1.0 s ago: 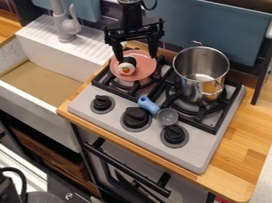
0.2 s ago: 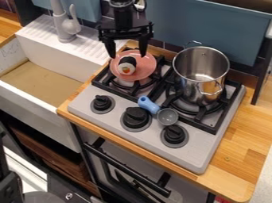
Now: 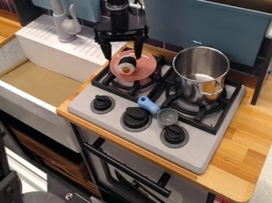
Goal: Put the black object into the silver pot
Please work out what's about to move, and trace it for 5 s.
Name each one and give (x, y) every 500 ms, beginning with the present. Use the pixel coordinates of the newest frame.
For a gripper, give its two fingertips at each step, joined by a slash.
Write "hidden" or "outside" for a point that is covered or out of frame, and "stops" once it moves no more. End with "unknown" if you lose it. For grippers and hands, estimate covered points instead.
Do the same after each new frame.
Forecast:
black and white toy sushi roll: (127, 66) (127, 66) (128, 65) (129, 66) (130, 65) (140, 47) (169, 39) (193, 50) (199, 57) (203, 65) (196, 83)
black robot gripper: (109, 60)/(138, 59) (112, 65)/(141, 66) (116, 70)/(144, 71) (119, 73)/(141, 74) (122, 72)/(139, 73) (130, 56)/(149, 55) (159, 48)/(180, 46) (181, 58)/(204, 57) (186, 66)/(211, 64) (188, 71)/(217, 69) (183, 67)/(216, 64)

